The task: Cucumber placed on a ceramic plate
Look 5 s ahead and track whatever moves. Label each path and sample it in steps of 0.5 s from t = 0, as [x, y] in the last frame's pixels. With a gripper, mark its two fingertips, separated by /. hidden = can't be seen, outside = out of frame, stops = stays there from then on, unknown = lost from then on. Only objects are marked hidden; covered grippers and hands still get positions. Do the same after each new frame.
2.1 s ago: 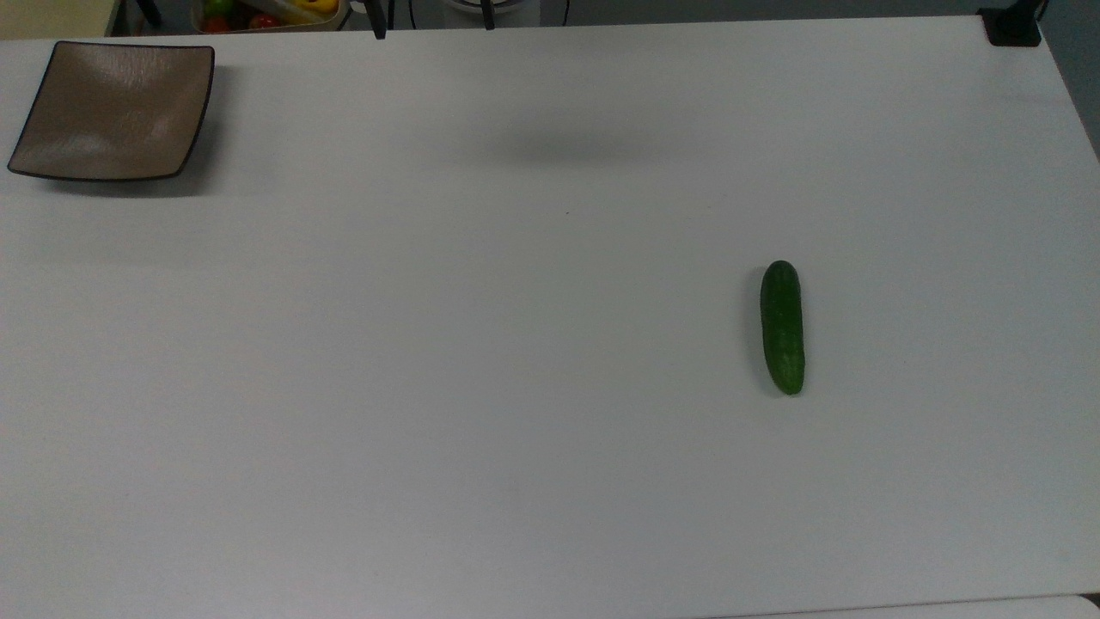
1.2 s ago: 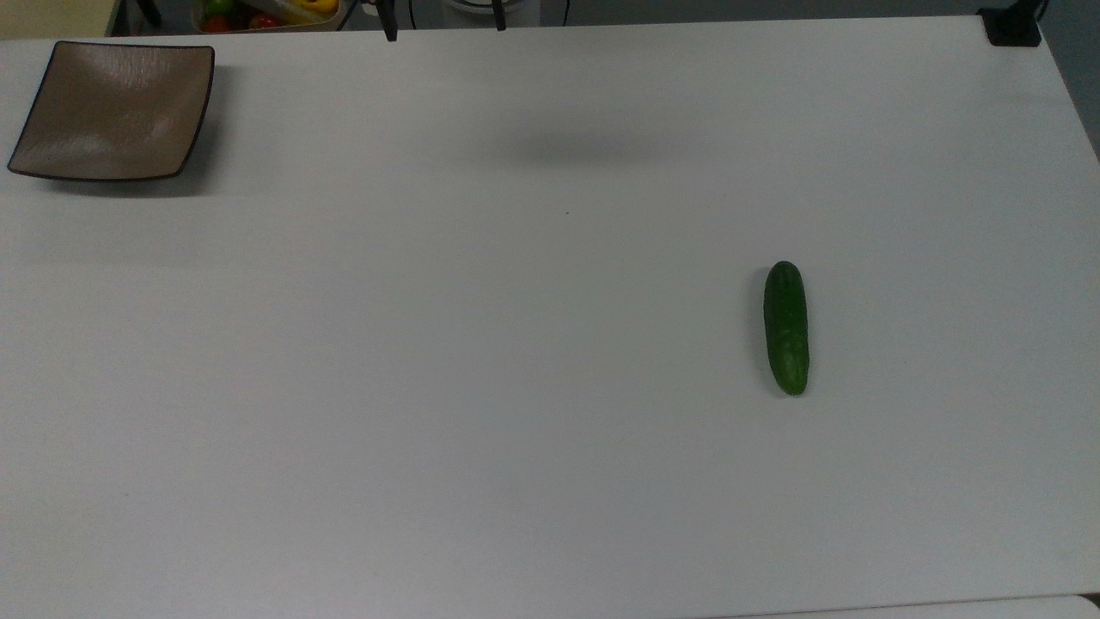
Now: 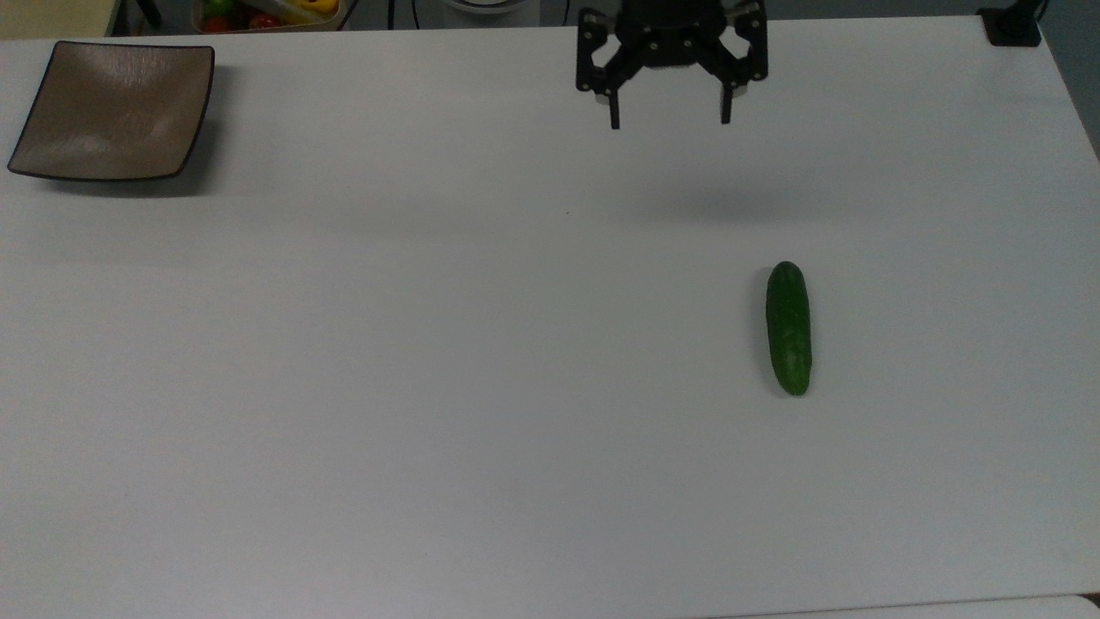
green cucumber: [789, 328] [786, 328] [786, 328] [786, 328] [786, 328] [793, 328] [790, 332] [769, 324] [714, 273] [615, 170] [449, 77]
black two-finger gripper: [615, 127]/[725, 122] [699, 215]/[803, 212] [736, 275]/[827, 272] [737, 318]/[822, 313] [749, 325]/[830, 320] [769, 330]/[816, 326] [767, 333]/[813, 329] [744, 324]/[792, 323] [688, 271]/[740, 275] [589, 165]/[645, 168] [424, 69]/[480, 65]

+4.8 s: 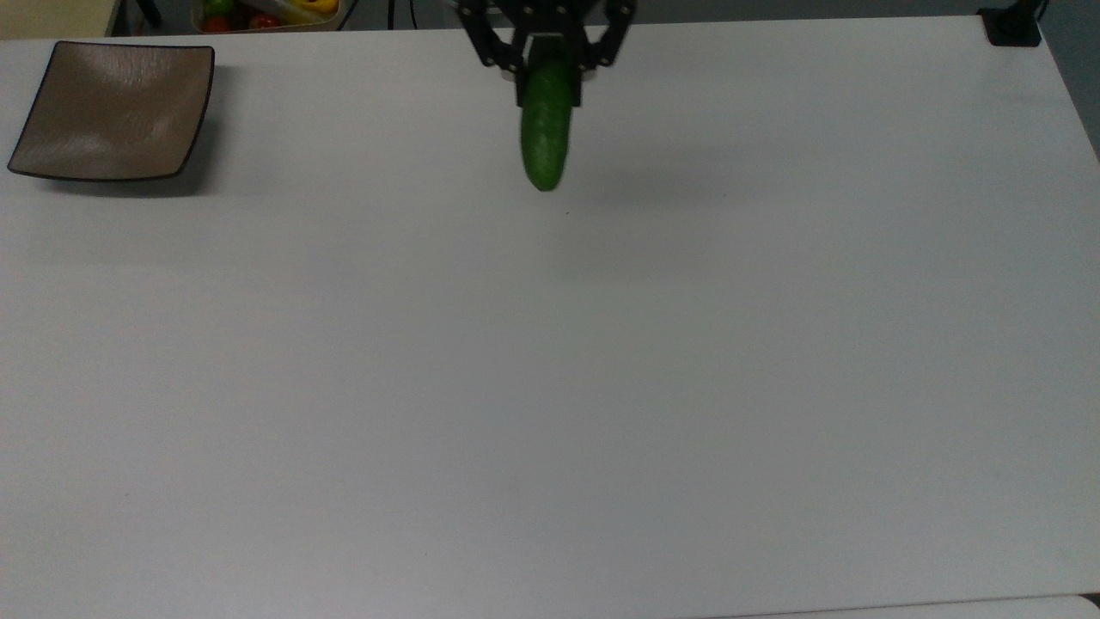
green cucumber: [547, 112] [352, 42] [214, 53] [135, 83] [106, 88] [109, 99] [104, 110] [120, 112] [108, 110] [109, 110] [127, 112]
black two-finger gripper: [521, 105]/[577, 105] [328, 32]/[383, 26] [193, 44]/[245, 38] [116, 75]/[163, 71] [87, 81]/[132, 79] [90, 91]/[135, 89] [75, 88]/[144, 87] [55, 39]/[140, 33] outside outside outside

